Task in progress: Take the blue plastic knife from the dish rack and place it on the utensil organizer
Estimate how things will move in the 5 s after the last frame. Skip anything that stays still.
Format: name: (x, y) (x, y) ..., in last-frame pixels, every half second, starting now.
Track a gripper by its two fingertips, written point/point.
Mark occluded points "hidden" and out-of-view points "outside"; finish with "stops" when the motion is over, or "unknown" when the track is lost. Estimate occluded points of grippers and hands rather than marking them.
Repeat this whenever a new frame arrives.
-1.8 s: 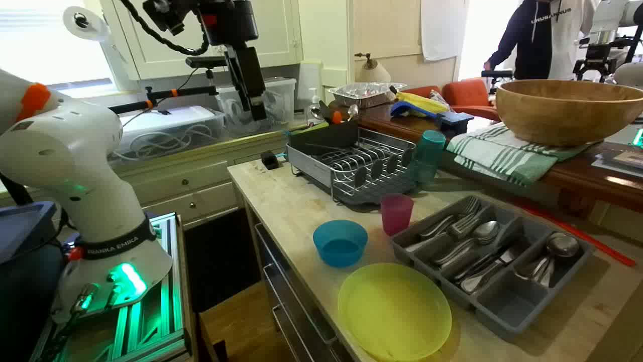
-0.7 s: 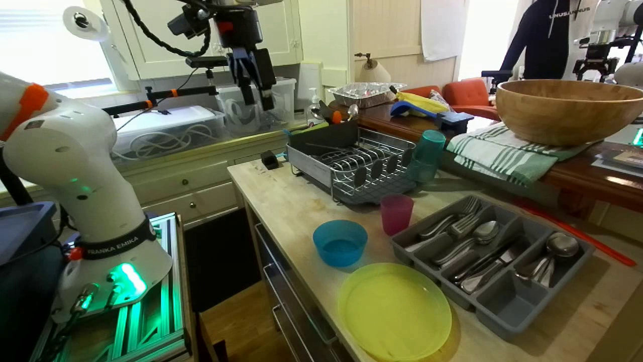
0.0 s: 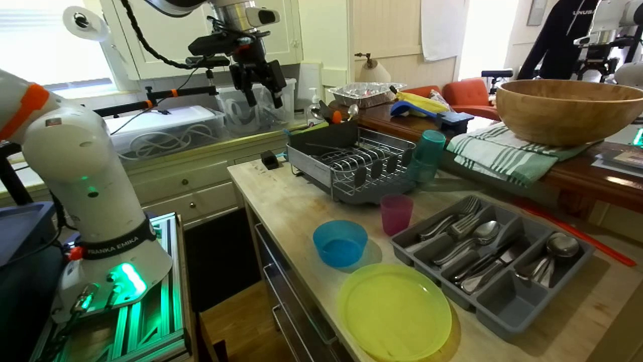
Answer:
gripper: (279, 107)/(255, 107) (279, 108)/(255, 107) (274, 112)/(258, 110) (274, 120)/(265, 115) (280, 125)/(275, 116) (284, 131)/(280, 121) (288, 134)/(284, 122) (289, 136)/(286, 124) (289, 134)/(286, 122) (287, 135)/(286, 126) (288, 133)/(287, 130)

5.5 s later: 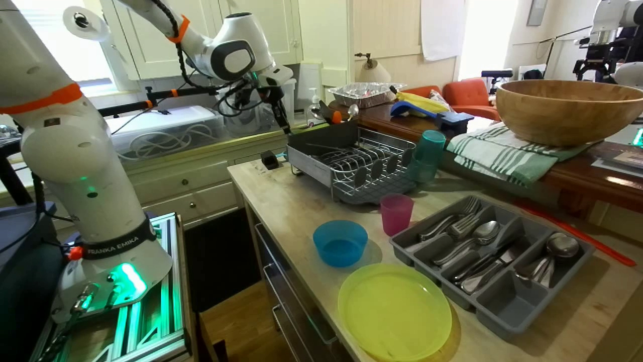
blue plastic knife: (298, 146) (301, 141) (304, 136) (303, 128) (301, 119) (299, 108) (301, 101) (312, 104) (332, 116) (360, 132) (372, 139)
gripper: (288, 132)/(288, 129) (291, 128)/(289, 124) (291, 121)/(288, 118) (290, 117)/(287, 114) (288, 103)/(285, 101) (284, 90)/(280, 87) (286, 84)/(282, 81) (296, 88)/(292, 84) (311, 97)/(308, 93) (337, 114)/(334, 109) (349, 121)/(346, 115)

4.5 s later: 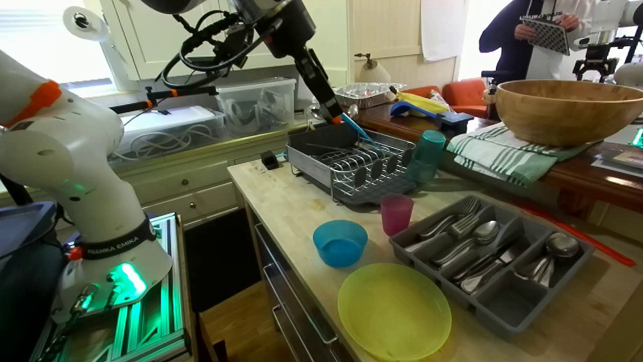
blue plastic knife: (362, 134) (372, 139) (374, 140) (397, 156) (426, 182) (446, 202) (464, 221) (478, 235) (494, 237) (510, 235) (514, 235)
gripper: (338, 115)/(336, 110) (349, 121)/(346, 115) (351, 121)/(348, 115) (376, 140)/(374, 133) (405, 163)/(402, 154) (429, 179)/(424, 169) (443, 206)/(435, 195) (456, 218)/(448, 208) (476, 218)/(467, 208) (487, 221)/(479, 211) (492, 222)/(484, 212)

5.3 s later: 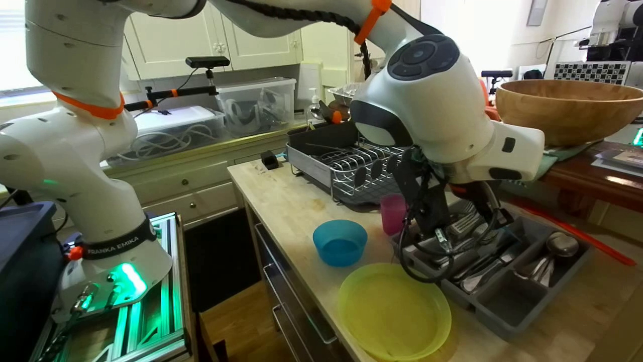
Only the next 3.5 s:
blue plastic knife: (514, 236) (514, 236) (509, 252) (505, 261) stops
gripper: (494, 226)/(486, 216) (495, 230)/(487, 220) (496, 234)/(482, 216) (505, 239)/(477, 203) (519, 221)/(486, 187) (522, 202)/(484, 174) (519, 187)/(478, 166) (473, 176)/(442, 157)

